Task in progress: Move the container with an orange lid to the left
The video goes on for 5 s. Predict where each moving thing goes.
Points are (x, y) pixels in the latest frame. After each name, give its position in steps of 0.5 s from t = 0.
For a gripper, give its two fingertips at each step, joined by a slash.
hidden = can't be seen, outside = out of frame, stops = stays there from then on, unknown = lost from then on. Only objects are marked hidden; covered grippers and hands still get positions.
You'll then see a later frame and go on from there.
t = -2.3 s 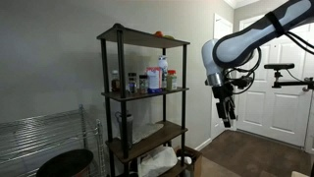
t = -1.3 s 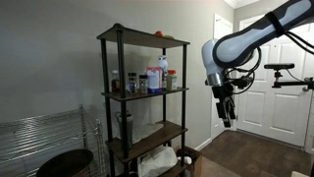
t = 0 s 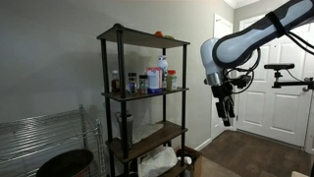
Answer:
gripper: (233, 117)/(228, 125) (212, 97)/(206, 107) (193, 90)/(183, 97) (189, 82)/(177, 88) (189, 82)/(177, 87) (182, 82)/(169, 85) (178, 84)/(166, 86) (180, 80)/(168, 81) (178, 81)/(166, 81) (178, 80)/(167, 80) (177, 80)/(169, 80)

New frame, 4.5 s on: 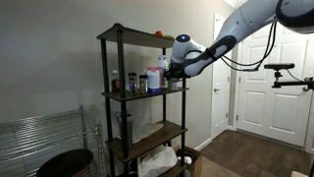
spice container with orange lid: (173, 80) (172, 80) (171, 81) (169, 84) (160, 84) (150, 81) (142, 79) (138, 81) (134, 82) stops
gripper: (178, 80)/(168, 80) (177, 80)/(169, 80) (173, 81)/(165, 81) (174, 83)/(165, 83) (163, 82)/(154, 83) (152, 80)/(143, 80) (144, 76)/(135, 76) (139, 79)/(130, 79) (137, 81)/(128, 81) (139, 79)/(127, 79) (141, 80)/(127, 78)

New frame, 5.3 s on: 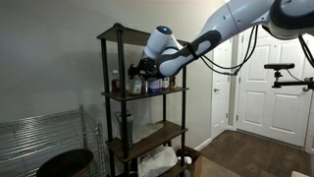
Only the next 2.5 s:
gripper: (145, 80)/(131, 78) (149, 79)/(135, 77) (149, 79)/(136, 77) (147, 80)/(134, 79) (152, 82)/(139, 81) (163, 82)/(150, 81)

